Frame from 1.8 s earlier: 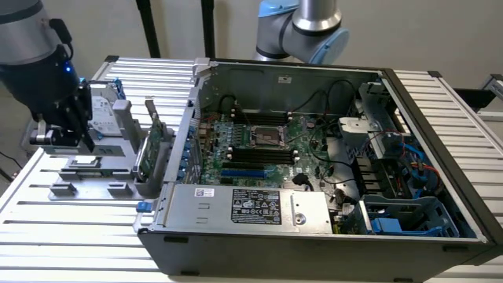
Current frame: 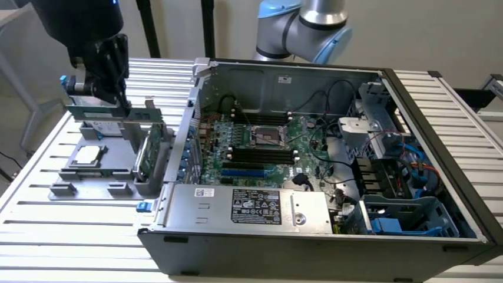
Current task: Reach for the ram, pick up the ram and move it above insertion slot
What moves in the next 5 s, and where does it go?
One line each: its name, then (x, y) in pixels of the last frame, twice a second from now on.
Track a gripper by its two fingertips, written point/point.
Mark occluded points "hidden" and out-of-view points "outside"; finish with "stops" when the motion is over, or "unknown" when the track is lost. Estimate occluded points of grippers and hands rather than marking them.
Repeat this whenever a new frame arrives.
green RAM stick: (115, 114) (131, 113) (147, 112) (163, 111) (179, 110) (194, 109) (208, 107) (222, 105) (233, 102) (243, 98) (251, 93)
black robot gripper: (119, 116)/(123, 112) (135, 115)/(139, 111) (151, 115)/(154, 110) (167, 114)/(169, 109) (182, 113)/(184, 108) (198, 111)/(199, 107) (213, 110)/(214, 105) (227, 108)/(228, 103) (239, 105)/(240, 100) (249, 100)/(250, 96) (257, 96)/(258, 91)

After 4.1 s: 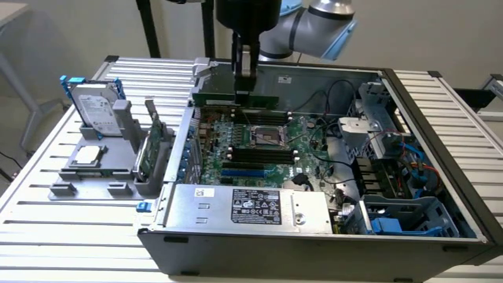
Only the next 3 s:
green RAM stick: (236, 101) (245, 97) (252, 92) (257, 86) (262, 82) (265, 80) (266, 79)
black robot gripper: (241, 104)/(242, 99) (251, 99)/(251, 95) (259, 94)/(259, 90) (264, 89)/(265, 85) (269, 84)/(270, 80) (272, 83)/(272, 79) (273, 82)/(273, 78)

